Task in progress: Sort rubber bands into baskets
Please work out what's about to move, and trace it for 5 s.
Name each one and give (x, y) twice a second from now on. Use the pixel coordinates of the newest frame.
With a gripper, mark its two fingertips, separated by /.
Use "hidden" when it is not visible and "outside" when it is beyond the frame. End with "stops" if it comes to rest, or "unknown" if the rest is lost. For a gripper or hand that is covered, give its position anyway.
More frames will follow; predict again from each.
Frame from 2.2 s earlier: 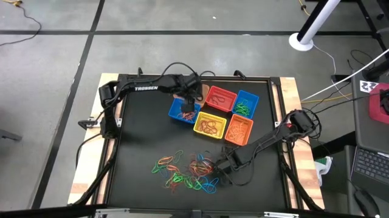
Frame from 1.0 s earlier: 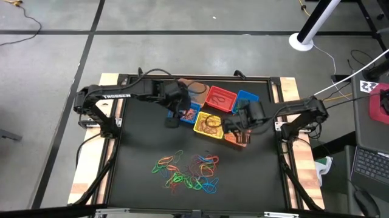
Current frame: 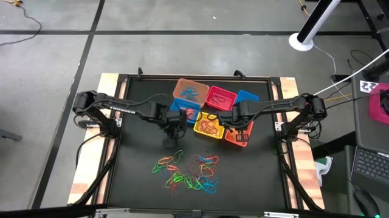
green rubber band: (178, 157) (178, 157) (178, 157) (178, 157) (181, 154) (184, 151) hidden hidden hidden hidden hidden
robot's left gripper: (179, 133)/(179, 139) (181, 139)/(181, 145) (178, 149)/(178, 154) (178, 151)/(178, 156) (179, 152)/(179, 152) (189, 144)/(189, 145) (199, 129)/(199, 129) (205, 126)/(205, 126) (207, 128)/(207, 128) (207, 127)/(207, 127) (206, 120)/(206, 120)
robot's right gripper: (239, 126)/(239, 125) (239, 128)/(239, 123) (236, 128)/(236, 123) (231, 128)/(231, 122) (216, 134)/(215, 129) (204, 133)/(205, 128) (204, 132)/(205, 127) (204, 131)/(205, 125) (206, 130)/(207, 125) (210, 127)/(210, 126) (217, 116)/(217, 116)

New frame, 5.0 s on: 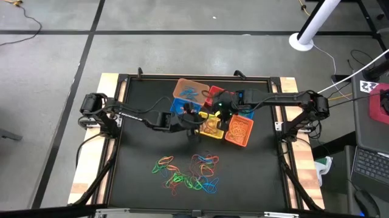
salmon rubber band: (165, 160) (165, 160) (165, 160) (165, 160) hidden hidden hidden hidden hidden (187, 111) (190, 113)
robot's left gripper: (206, 120)/(206, 120) (205, 113)/(206, 119) (202, 117)/(203, 124) (175, 137)/(176, 142) (171, 153)/(171, 157) (170, 157)/(170, 160) (171, 158)/(171, 161) (177, 156)/(177, 157) (194, 123)/(194, 123) (191, 85)/(192, 86) (193, 93)/(193, 94)
robot's right gripper: (217, 116)/(217, 116) (219, 117)/(219, 117) (242, 103)/(242, 103) (243, 103)/(244, 101) (242, 104)/(244, 100) (242, 104)/(244, 100) (242, 104)/(244, 99) (239, 103)/(242, 99) (237, 103)/(239, 99) stops

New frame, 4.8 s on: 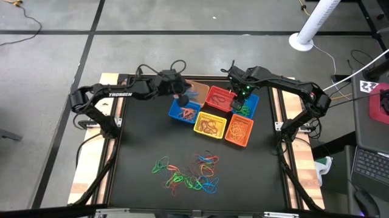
green rubber band: (162, 163) (162, 163) (162, 163) (162, 163) (162, 163) hidden hidden (177, 158) (185, 150) hidden hidden
robot's left gripper: (192, 86)/(192, 86) (190, 105)/(190, 106) (172, 128)/(172, 132) (163, 153)/(164, 159) (163, 154)/(164, 160) (162, 157)/(163, 162) (165, 161)/(165, 162) (177, 159)/(177, 159) (194, 134)/(194, 134) (202, 121)/(202, 121) (203, 123)/(203, 123)
robot's right gripper: (236, 103)/(238, 99) (236, 103)/(238, 99) (236, 103)/(238, 99) (236, 103)/(238, 99) (236, 103)/(238, 99) (236, 103)/(238, 99) (236, 103)/(238, 99) (231, 107)/(233, 104) (214, 118)/(214, 114) (205, 124)/(205, 119) (204, 123)/(206, 119)

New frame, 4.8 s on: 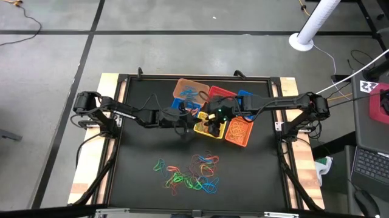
green rubber band: (159, 165) (159, 165) (159, 165) (159, 165) (159, 165) (159, 165) (159, 165) hidden hidden hidden (183, 142)
robot's left gripper: (202, 121)/(202, 121) (204, 124)/(204, 124) (203, 123)/(204, 125) (201, 125)/(202, 131) (195, 133)/(196, 139) (176, 148)/(177, 152) (163, 157)/(164, 161) (160, 160)/(160, 163) (160, 160)/(160, 161) (168, 155)/(168, 155) (187, 138)/(187, 138)
robot's right gripper: (204, 124)/(206, 119) (205, 125)/(206, 121) (208, 125)/(208, 124) (226, 111)/(226, 111) (242, 102)/(242, 102) (242, 102)/(244, 99) (240, 101)/(243, 97) (240, 101)/(242, 97) (239, 100)/(242, 96) (229, 102)/(231, 99) (215, 110)/(216, 106)

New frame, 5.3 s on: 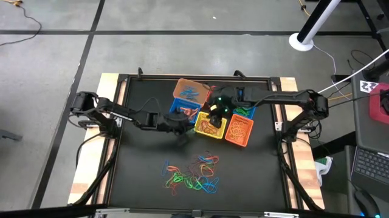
green rubber band: (191, 132) hidden hidden hidden hidden hidden (240, 108) stops
blue rubber band: (165, 168) (165, 168) (165, 168) (165, 168) (165, 168) (165, 168) (165, 168) (165, 168) (165, 168) (165, 168) (170, 161)
robot's left gripper: (195, 127)/(195, 127) (200, 120)/(200, 120) (201, 120)/(201, 120) (201, 122)/(201, 122) (200, 121)/(200, 124) (197, 122)/(198, 127) (195, 125)/(196, 131) (184, 145)/(184, 150) (168, 158)/(167, 163) (167, 160)/(166, 165) (169, 161)/(169, 162)
robot's right gripper: (207, 117)/(208, 112) (201, 124)/(203, 119) (200, 123)/(202, 119) (202, 123)/(202, 122) (205, 123)/(205, 123) (227, 108)/(227, 108) (242, 101)/(243, 100) (240, 102)/(243, 98) (238, 101)/(241, 97) (237, 101)/(240, 97) (235, 105)/(238, 101)

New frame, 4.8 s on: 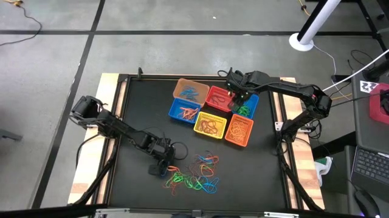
blue rubber band: (165, 168) (177, 151) (189, 124) (191, 100) (191, 95) stops
robot's left gripper: (168, 161)/(167, 164) (178, 155)/(178, 155) (194, 122)/(194, 122) (194, 89)/(194, 89) (189, 80)/(189, 82) (187, 80)/(189, 84) (185, 83)/(187, 87) stops
robot's right gripper: (236, 102)/(240, 98) (232, 106)/(235, 102) (227, 106)/(230, 102) (221, 122)/(222, 118) (218, 151)/(218, 146) (217, 179)/(215, 173) (216, 183)/(214, 177) (214, 184)/(212, 178) (211, 186)/(209, 180) stops

